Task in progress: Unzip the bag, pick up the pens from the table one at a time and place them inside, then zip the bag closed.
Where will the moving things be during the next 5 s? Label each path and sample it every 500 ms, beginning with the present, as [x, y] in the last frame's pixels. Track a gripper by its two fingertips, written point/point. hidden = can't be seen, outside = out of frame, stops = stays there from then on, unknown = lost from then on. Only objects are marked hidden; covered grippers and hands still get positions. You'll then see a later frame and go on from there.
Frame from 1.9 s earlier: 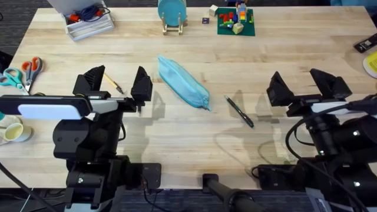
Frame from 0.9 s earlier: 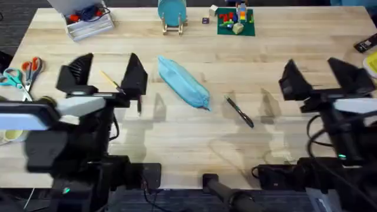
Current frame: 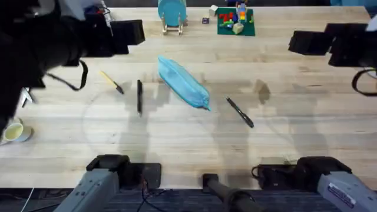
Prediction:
robot's left gripper: [93, 31]/[132, 29] [104, 35]/[138, 33] [104, 35]/[138, 33] [113, 29]/[146, 39] [121, 35]/[150, 50] [128, 32]/[150, 52] [142, 34]/[154, 58] [159, 35]/[160, 62] [165, 46]/[157, 69] [167, 49]/[162, 64] [165, 59]/[165, 59]
robot's right gripper: [296, 40]/[333, 41] [286, 47]/[321, 49] stops

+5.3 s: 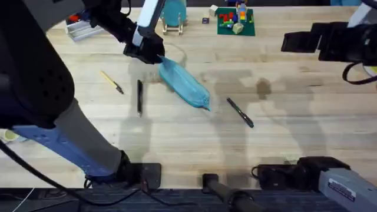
robot's right gripper: [288, 44]/[322, 46] [285, 41]/[319, 43] [254, 53]/[286, 50] [247, 80]/[278, 76] [255, 87]/[287, 79] [254, 105]/[283, 96] [239, 114]/[266, 103] [218, 114]/[244, 103] [214, 106]/[242, 97] [211, 101]/[241, 91] [209, 101]/[238, 93]

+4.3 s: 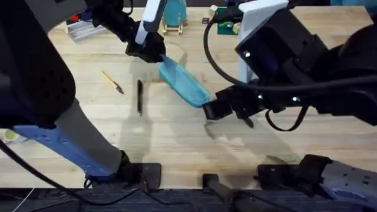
robot's right gripper: [213, 107]/[242, 96] [208, 99]/[238, 90] [206, 105]/[234, 97] [205, 109]/[231, 98] [201, 109]/[224, 99] [198, 108]/[219, 98] [202, 107]/[212, 102] [204, 103]/[204, 103] [204, 103]/[204, 103] [207, 101]/[207, 101] [203, 95]/[203, 95]

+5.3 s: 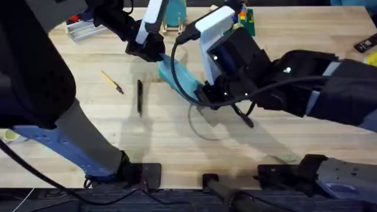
robot's right gripper: [201, 90]/[201, 90] [201, 82]/[201, 82] [206, 82]/[206, 82] [200, 73]/[200, 73] [194, 68]/[194, 68] [188, 63]/[189, 63] [185, 60]/[185, 60] [178, 54]/[178, 54] [173, 52]/[173, 52] [171, 51]/[171, 51] [167, 49]/[167, 49]

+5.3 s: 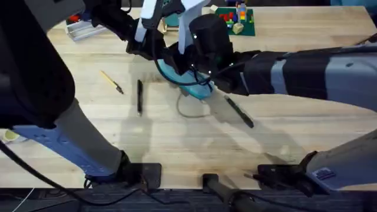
robot's left gripper: [167, 55]/[167, 55] [167, 55]/[167, 55] [167, 56]/[167, 56] [168, 56]/[168, 56] [168, 55]/[168, 55] [173, 47]/[169, 62] [180, 39]/[175, 65] [180, 20]/[179, 50] [177, 7]/[177, 36] [157, 5]/[168, 17] [140, 20]/[159, 24]
robot's right gripper: [165, 49]/[165, 49] [165, 49]/[165, 49] [157, 49]/[180, 35] [157, 51]/[180, 36] [169, 58]/[193, 41] [185, 58]/[211, 41] [199, 43]/[228, 26] [208, 43]/[238, 28] [213, 47]/[242, 33] [215, 44]/[245, 30] [215, 61]/[242, 44]

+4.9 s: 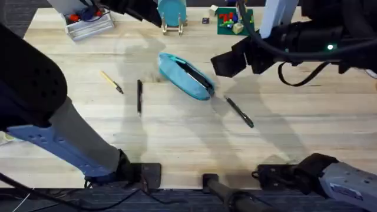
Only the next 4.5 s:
robot's left gripper: [143, 17]/[161, 21] [119, 7]/[147, 12] [124, 31]/[155, 38] [125, 56]/[156, 65] stops
robot's right gripper: [216, 59]/[244, 43] [216, 68]/[240, 51] [217, 72]/[240, 54] [225, 72]/[225, 72] [213, 82]/[213, 82] [209, 84]/[209, 84] [204, 85]/[204, 85] [201, 88]/[201, 87] [193, 97]/[208, 78] [192, 96]/[207, 77]

